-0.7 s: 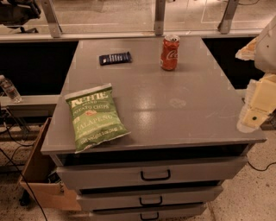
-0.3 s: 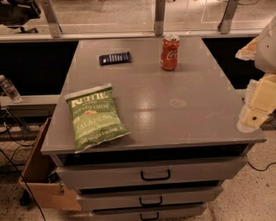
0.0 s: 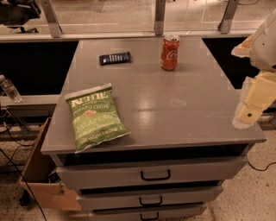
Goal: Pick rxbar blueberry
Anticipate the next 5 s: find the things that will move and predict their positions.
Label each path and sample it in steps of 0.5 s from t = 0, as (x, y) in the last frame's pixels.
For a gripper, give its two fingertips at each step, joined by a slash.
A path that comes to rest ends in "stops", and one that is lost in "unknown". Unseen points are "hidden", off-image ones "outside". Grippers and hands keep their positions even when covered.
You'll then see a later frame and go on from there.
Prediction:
dark blue RXBAR snack bar: (115, 59) (115, 59) (115, 59) (115, 59) (115, 59) (115, 59) (115, 59) (115, 59) (115, 59) (113, 60) (109, 62)
robot gripper: (240, 125)/(234, 52) (195, 101)/(195, 33) (166, 89)/(169, 26) (143, 83)/(148, 24) (124, 77)/(132, 26) (112, 73)/(122, 30) (108, 71)/(120, 35) (106, 70)/(118, 39) (107, 71)/(119, 43) (108, 69)/(118, 49) (109, 66)/(113, 57)

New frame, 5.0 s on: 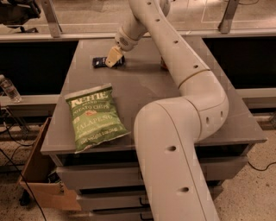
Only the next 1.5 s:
dark blue RXBAR snack bar: (109, 62) (111, 59) (113, 54) (115, 48)
robot gripper: (109, 66)/(113, 57) (112, 63)/(115, 55) (115, 57)/(117, 49) (116, 52)/(119, 44)

